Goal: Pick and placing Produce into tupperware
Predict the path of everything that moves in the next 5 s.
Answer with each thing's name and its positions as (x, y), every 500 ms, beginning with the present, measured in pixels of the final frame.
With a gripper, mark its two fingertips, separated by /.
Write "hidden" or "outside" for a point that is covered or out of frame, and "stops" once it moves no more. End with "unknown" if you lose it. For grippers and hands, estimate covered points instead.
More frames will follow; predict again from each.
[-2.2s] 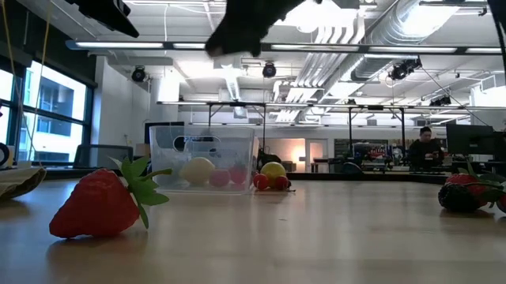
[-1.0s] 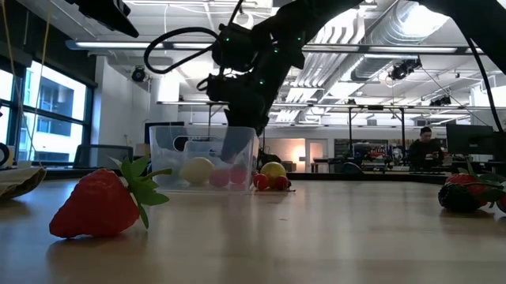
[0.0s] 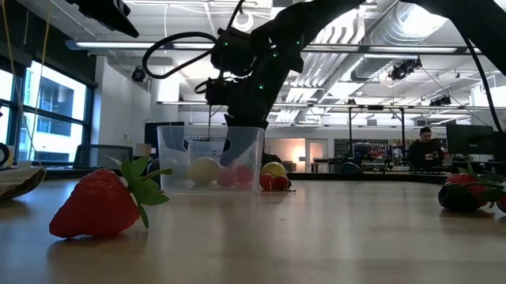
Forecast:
robot's right gripper: (223, 164)/(224, 165) (221, 163)/(223, 165) (215, 155)/(218, 158) (209, 101)/(217, 107) (254, 113)/(264, 115) (251, 152)/(261, 155) (246, 160)/(258, 163) (246, 165)/(263, 168) (246, 177)/(266, 179) stops

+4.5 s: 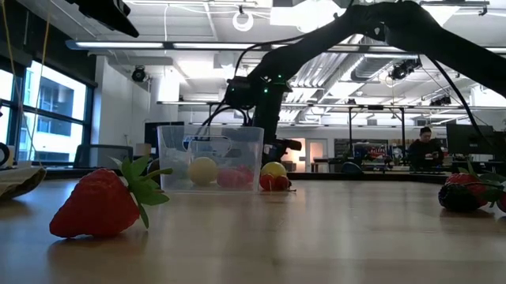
small red berry: hidden hidden hidden hidden hidden hidden hidden hidden hidden (258, 122) (251, 31)
robot's right gripper: (244, 175)/(263, 178) (245, 175)/(262, 178) (249, 176)/(263, 178) (254, 177)/(266, 179) (253, 176)/(264, 178) (254, 176)/(265, 178) (252, 180)/(264, 183) (255, 181)/(265, 183) (256, 180)/(265, 182) (251, 122)/(258, 127) (244, 28)/(247, 36)

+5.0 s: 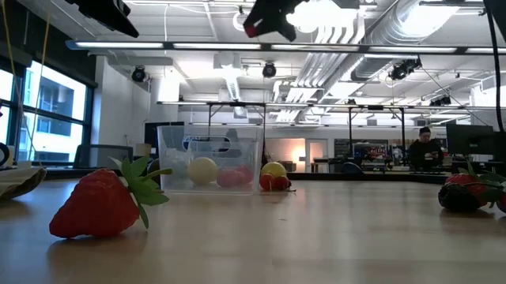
small red berry: (251, 31) (228, 86) (221, 143) (222, 159) hidden hidden hidden hidden hidden hidden hidden
robot's right gripper: (244, 28)/(247, 36) (219, 71)/(222, 76) (218, 144)/(222, 146) (220, 163)/(223, 165) (221, 168)/(224, 169) (218, 170)/(222, 172) (219, 166)/(225, 170) (239, 107)/(244, 113) (284, 61)/(285, 71) (302, 7)/(302, 19) outside

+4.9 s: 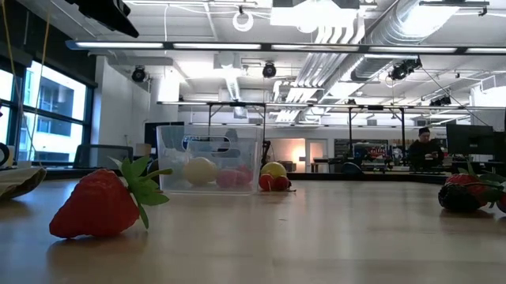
red strawberry: (466, 190) (466, 190) (466, 190) (466, 190) (466, 190) (466, 190) (463, 190) (460, 190) (460, 190) (422, 163) (345, 104)
robot's right gripper: outside (353, 8)/(352, 24) (449, 84)/(433, 104) (454, 126)/(424, 135) (475, 168)/(436, 170) (476, 187)/(438, 187) (477, 203)/(439, 200) (472, 203)/(438, 200) (468, 202)/(441, 200) (434, 176)/(414, 173) (332, 111)/(325, 113)

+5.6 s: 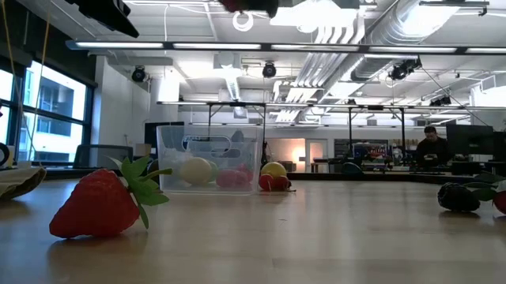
red strawberry: (234, 2) (225, 110) (222, 145) (223, 151) (223, 157) (221, 168) (219, 175) stops
robot's right gripper: outside/(225, 7) (214, 119)/(216, 123) (218, 153)/(219, 156) (220, 160)/(221, 162) (220, 160)/(221, 162) (218, 158)/(221, 162) (214, 97)/(216, 108) (271, 69)/(274, 82) (358, 113)/(374, 128) (385, 126)/(403, 138) (414, 151)/(421, 157)

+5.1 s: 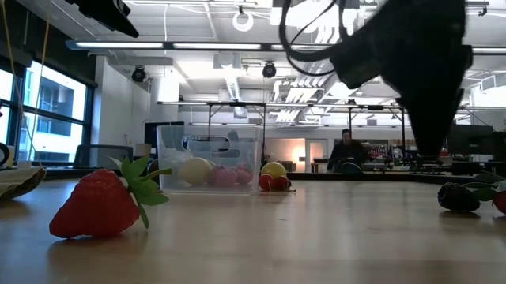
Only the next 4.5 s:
robot's right gripper: (428, 156)/(432, 160) (448, 168)/(443, 169) (457, 185)/(447, 183) (462, 197)/(448, 192) (463, 207)/(448, 201) (462, 208)/(446, 202) (466, 207)/(453, 202) (457, 206)/(448, 202) (456, 205)/(448, 202) (451, 203)/(445, 201)

